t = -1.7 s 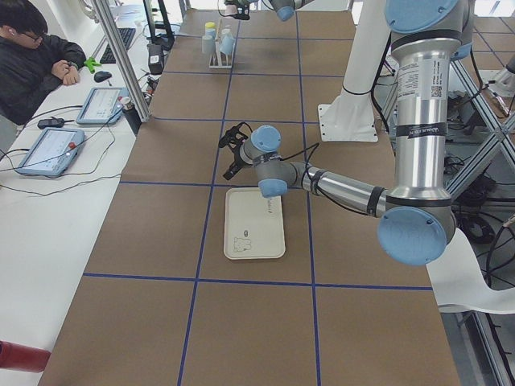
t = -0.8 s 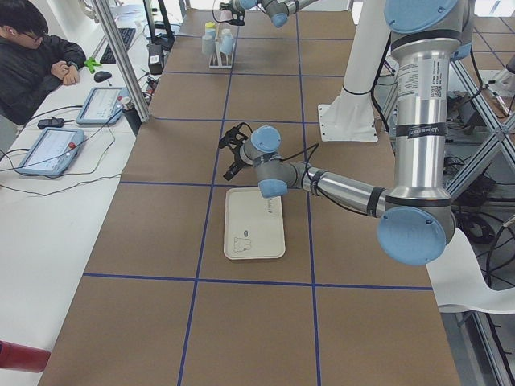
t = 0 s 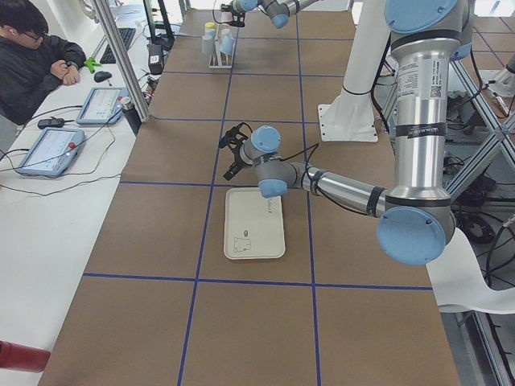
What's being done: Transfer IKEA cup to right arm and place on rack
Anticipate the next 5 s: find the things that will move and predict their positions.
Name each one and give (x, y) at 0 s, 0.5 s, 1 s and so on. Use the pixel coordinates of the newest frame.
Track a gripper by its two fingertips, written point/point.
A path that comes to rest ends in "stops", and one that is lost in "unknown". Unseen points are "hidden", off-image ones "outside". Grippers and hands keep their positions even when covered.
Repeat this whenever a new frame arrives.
pale pink cup: (226, 17) (227, 19) (228, 21) (228, 23) (228, 25) stops
robot's left gripper: (228, 175)/(242, 160) (228, 175)/(242, 160) (228, 175)/(242, 159) (227, 176)/(241, 160) (227, 176)/(241, 161) (227, 176)/(241, 161) (227, 176)/(241, 160) (227, 176)/(241, 160) (227, 176)/(241, 160) (227, 178)/(241, 162) (227, 188)/(241, 173)
robot's right gripper: (233, 13)/(223, 12) (234, 15)/(224, 14) (235, 17)/(225, 16) (235, 18)/(225, 18) (237, 19)/(224, 18) (237, 18)/(223, 17) (238, 9)/(224, 5) outside outside (267, 2)/outside (269, 2)/outside

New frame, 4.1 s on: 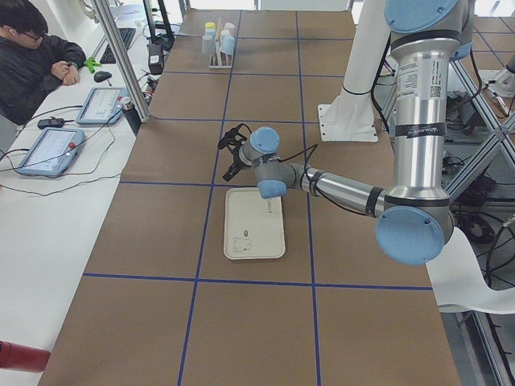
robot's left gripper: (227, 176)/(241, 161) (227, 178)/(241, 162) (225, 191)/(240, 176) (206, 219)/(223, 205) (195, 261)/(215, 242) (209, 291)/(224, 264) (235, 296)/(244, 266) (228, 287)/(239, 258) (222, 280)/(234, 252) stops
robot's right gripper: outside (268, 2)/outside stops

